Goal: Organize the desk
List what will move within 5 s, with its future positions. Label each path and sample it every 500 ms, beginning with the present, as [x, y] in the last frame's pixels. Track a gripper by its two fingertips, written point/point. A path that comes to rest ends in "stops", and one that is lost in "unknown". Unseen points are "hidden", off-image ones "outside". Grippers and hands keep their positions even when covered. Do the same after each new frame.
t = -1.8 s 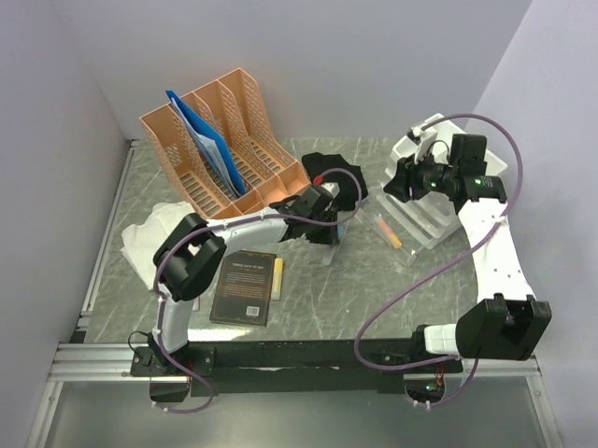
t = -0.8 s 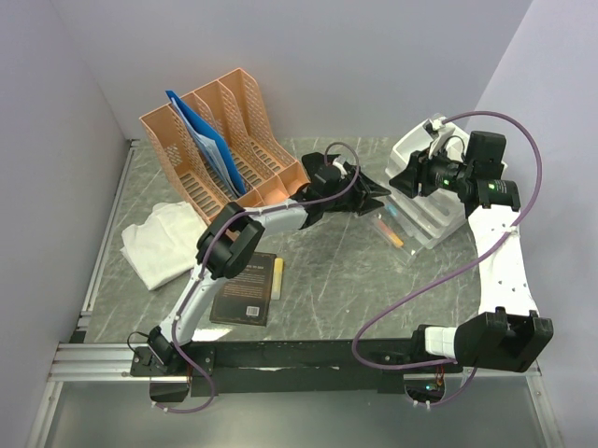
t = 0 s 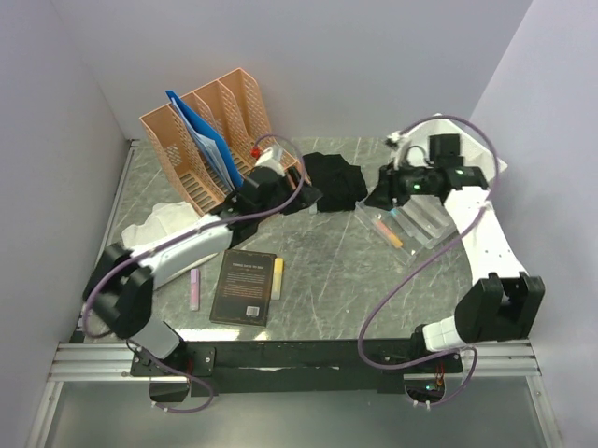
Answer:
green highlighter: [312, 198] [312, 198] [312, 198] [312, 198] [312, 198] [314, 198] [323, 222] [351, 216] [387, 215] [392, 222] [395, 227]
robot's left gripper: [305, 197]/[319, 193] [227, 223]/[253, 211] [217, 235]/[242, 221] [216, 237]/[242, 223] [215, 239]/[241, 224] [217, 237]/[245, 222] [243, 246]/[269, 234] [261, 260]/[288, 254] [281, 262]/[309, 262] [282, 264]/[310, 265] [274, 270]/[301, 271]
robot's right gripper: [364, 202]/[372, 195] [320, 205]/[329, 202] [301, 203]/[307, 203] [304, 201]/[315, 200] [309, 202]/[322, 200] [318, 203]/[319, 203] [325, 232]/[327, 231] [359, 218]/[362, 215] [390, 217]/[395, 214] [384, 218]/[394, 213] [369, 220]/[377, 214]

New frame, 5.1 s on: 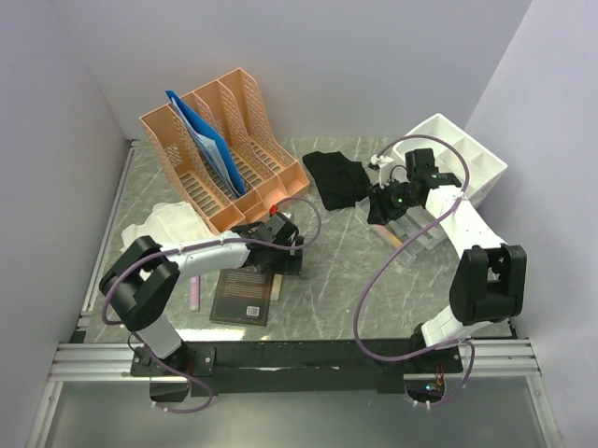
yellow highlighter: [277, 278] [278, 280] [279, 280] [286, 279] [291, 277] [293, 277] [293, 277] [290, 277] [293, 277] [303, 262] [312, 235]
dark paperback book: [243, 287] [243, 287] [243, 287] [252, 285] [256, 283] stops
robot's left gripper: [273, 272]/[300, 273] [274, 272]/[294, 275] [276, 273]/[285, 276] [284, 270]/[296, 274] [289, 268]/[302, 272] [292, 263]/[308, 267] [296, 265]/[311, 269] [289, 268]/[309, 272] [294, 269]/[300, 270] [302, 253]/[309, 253] [313, 214]/[318, 210]
robot's right gripper: [368, 221]/[377, 216] [367, 222]/[375, 217] [364, 219]/[372, 214] [364, 216]/[372, 211] [364, 216]/[372, 211] [364, 216]/[372, 211] [364, 216]/[372, 211] [364, 216]/[372, 211] [364, 217]/[372, 211] [355, 231]/[362, 225] [333, 242]/[337, 237]

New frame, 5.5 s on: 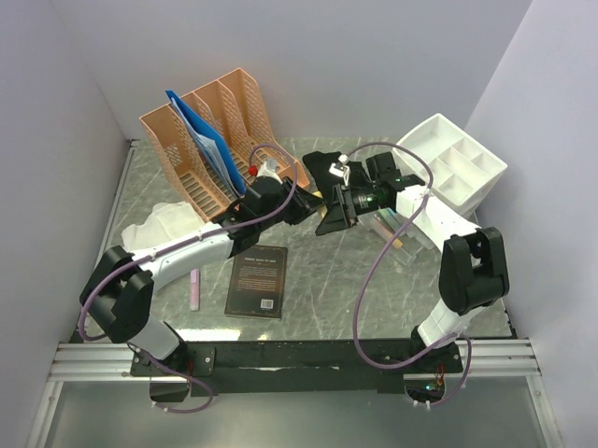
yellow highlighter: [321, 207] [323, 207] [355, 208] [384, 206] [385, 222] stops
pink highlighter: [194, 289] [194, 289] [194, 289] [194, 289] [194, 289] [194, 289] [202, 286] [214, 284] [234, 257] [237, 240] [273, 233]
robot's left gripper: [320, 205]/[324, 201] [309, 213]/[326, 201] [256, 216]/[283, 202] [207, 260]/[231, 239] [196, 279]/[218, 254] [188, 286]/[210, 262] [193, 291]/[206, 279] [216, 284]/[218, 281] [235, 260]/[237, 258] [238, 241]/[240, 239] [274, 234]/[276, 233]
robot's right gripper: [316, 232]/[319, 232] [320, 232]/[321, 231] [357, 226]/[360, 224] [389, 220]/[392, 218] [386, 223]/[395, 217] [370, 223]/[379, 217] [366, 222]/[375, 217] [361, 225]/[369, 219] [335, 250]/[339, 242] [312, 250]/[314, 241] [290, 210]/[297, 207]

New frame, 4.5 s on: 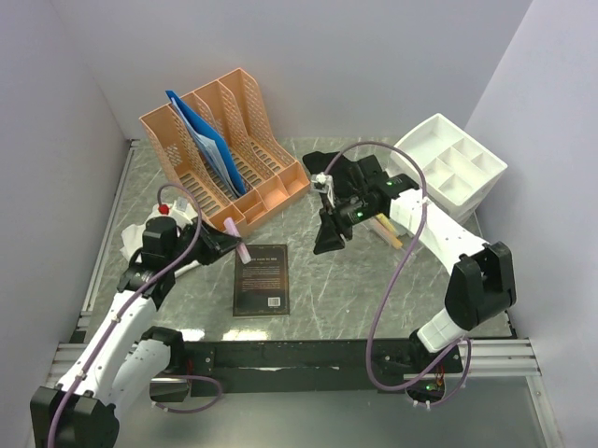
pink highlighter: [237, 240] [273, 233] [298, 226] [300, 227] [321, 222] [387, 214] [391, 224] [391, 229] [395, 230] hidden hidden
clear plastic drawer: [400, 225] [400, 225] [400, 225] [400, 225] [400, 225] [400, 225] [400, 225] [400, 225] [403, 224] [419, 212] [425, 207]
robot's left gripper: [238, 242]/[240, 240] [271, 235]/[273, 233] [298, 227]/[300, 226] [299, 228]/[302, 226] [286, 226]/[304, 218] [268, 228]/[289, 218] [270, 228]/[291, 219] [274, 230]/[292, 222] [283, 228]/[285, 227] [277, 223]/[280, 222] [269, 227]/[281, 222]
robot's right gripper: [314, 252]/[315, 243] [290, 213]/[297, 209] [291, 200]/[303, 202] [292, 207]/[292, 207] [308, 204]/[312, 203] [373, 197]/[377, 195] [381, 207]/[388, 202] [369, 216]/[371, 214] [368, 239]/[368, 239] [395, 216]/[397, 215] [398, 218]/[403, 214]

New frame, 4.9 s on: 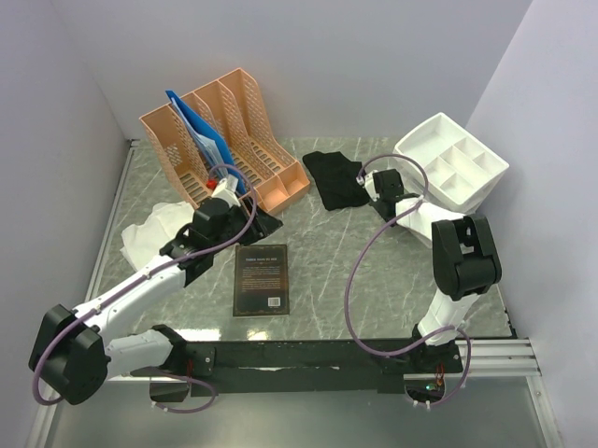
dark paperback book: [261, 280] [261, 280] [261, 280] [261, 280] [257, 278] [258, 275] [261, 270] [264, 265] [267, 261] [269, 257] [274, 265]
robot's left gripper: [270, 227]/[281, 222] [255, 235]/[279, 227] [236, 263]/[260, 252] [222, 291]/[245, 273] [231, 289]/[250, 271] [232, 287]/[251, 269] [247, 280]/[247, 280] [248, 269]/[248, 269] [255, 254]/[256, 254] [260, 249]/[260, 249] [257, 252]/[259, 240]
robot's right gripper: [398, 218]/[404, 214] [361, 223]/[368, 216] [305, 233]/[316, 225] [270, 272]/[288, 269] [278, 262]/[280, 262] [279, 257]/[279, 257] [280, 250]/[280, 250] [287, 255]/[302, 243] [301, 288]/[300, 259] [290, 281]/[292, 248] [292, 259]/[292, 259]

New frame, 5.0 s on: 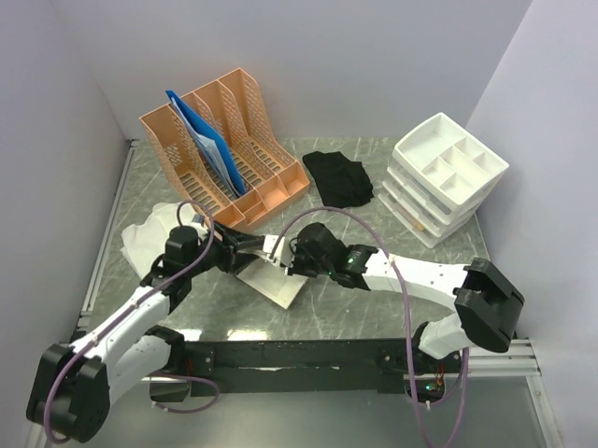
dark paperback book: [275, 266] [299, 256] [302, 239] [303, 228] [299, 222] [299, 232] [302, 244] [298, 243] [278, 221] [261, 173] [259, 157]
robot's left gripper: [256, 254]/[260, 237] [246, 263]/[249, 236] [261, 268]/[271, 238] [268, 266]/[275, 236] [267, 244]/[270, 215] [269, 237]/[272, 209] [274, 245]/[280, 217] [276, 237]/[277, 235] [261, 202]/[263, 201] [246, 148]/[248, 148] [246, 122]/[249, 122]
robot's right gripper: [293, 260]/[294, 260] [320, 247]/[321, 246] [325, 235]/[326, 234] [330, 226]/[330, 226] [326, 226]/[326, 226] [315, 249]/[315, 248] [320, 255]/[321, 254] [321, 261]/[321, 255] [336, 227]/[348, 198] [332, 216]/[350, 199] [330, 212]/[350, 198]

